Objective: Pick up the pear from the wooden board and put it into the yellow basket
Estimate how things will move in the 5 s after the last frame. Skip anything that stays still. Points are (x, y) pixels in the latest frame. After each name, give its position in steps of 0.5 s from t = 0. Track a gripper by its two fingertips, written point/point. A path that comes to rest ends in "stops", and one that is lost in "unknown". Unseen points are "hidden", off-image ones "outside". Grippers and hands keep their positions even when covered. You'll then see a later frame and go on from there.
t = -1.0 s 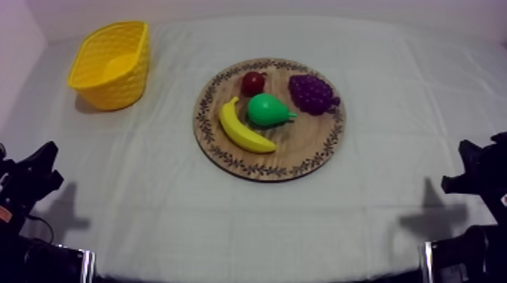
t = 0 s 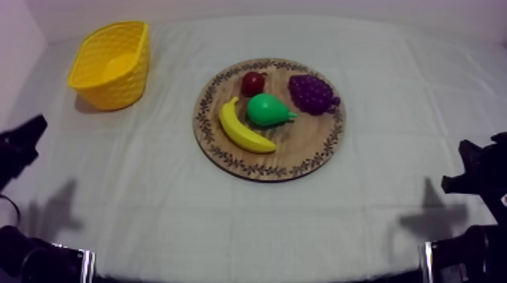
green toy pear: (269, 111) (269, 111) (269, 111) (269, 111) (269, 111) (269, 111) (269, 111) (269, 111) (253, 84) (238, 58) (151, 19)
robot's left gripper: (46, 123)/(46, 123) (79, 25)/(79, 25) outside (236, 50)/(241, 57) (229, 64)/(239, 84) (216, 55)/(242, 102) (234, 73)/(259, 119) (248, 93)/(272, 132) (252, 103)/(272, 129) (227, 71)/(252, 98) (127, 15)/(157, 33)

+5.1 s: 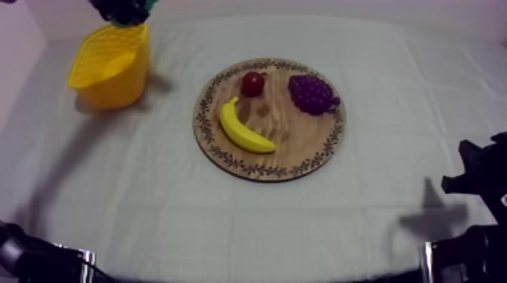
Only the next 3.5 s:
green toy pear: (131, 11) (97, 34) (108, 56) (116, 74) (118, 73) (117, 71) (116, 73) (115, 75)
robot's left gripper: (113, 17)/(143, 32) (87, 39)/(114, 48) (98, 63)/(125, 72) (96, 55)/(108, 58) (79, 60)/(79, 61) (55, 115)/(55, 115) (52, 159)/(52, 159) (51, 157)/(51, 157)

